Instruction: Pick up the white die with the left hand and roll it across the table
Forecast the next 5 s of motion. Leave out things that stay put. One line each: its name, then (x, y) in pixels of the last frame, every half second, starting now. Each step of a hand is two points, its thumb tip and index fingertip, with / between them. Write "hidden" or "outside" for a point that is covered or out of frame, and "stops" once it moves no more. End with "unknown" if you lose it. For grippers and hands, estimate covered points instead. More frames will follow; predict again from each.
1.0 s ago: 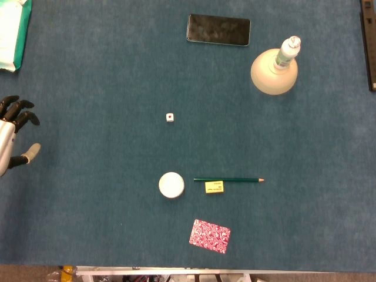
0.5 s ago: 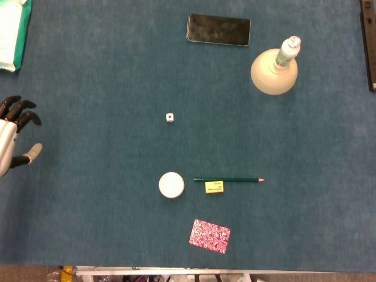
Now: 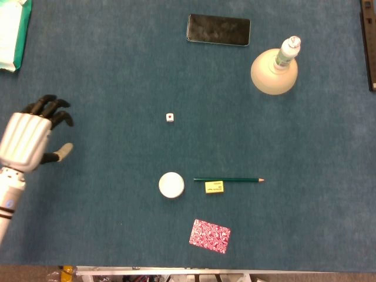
left robot hand: (70, 145)/(72, 125) (109, 148)/(113, 128) (134, 146)/(140, 125) (149, 141)/(156, 122) (161, 134)/(162, 117) (168, 128)/(165, 112) (172, 126)/(168, 111) (175, 126)/(173, 112) (170, 124)/(172, 112) stops

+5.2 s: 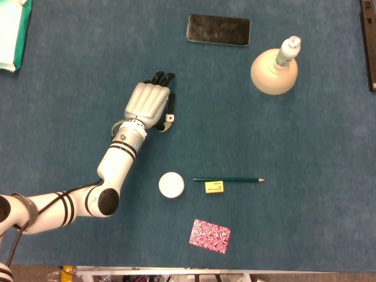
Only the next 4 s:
white die: (170, 118) (167, 112) (144, 108) (106, 118) (124, 113) (179, 123) (196, 128) (203, 130) (203, 130)
left robot hand: (169, 123)/(170, 113) (166, 117)/(167, 108) (145, 113)/(143, 104) (108, 123)/(104, 114) (99, 117)/(89, 97) (90, 125)/(82, 104) (59, 130)/(53, 111) (23, 133)/(18, 115) (16, 146)/(13, 127)

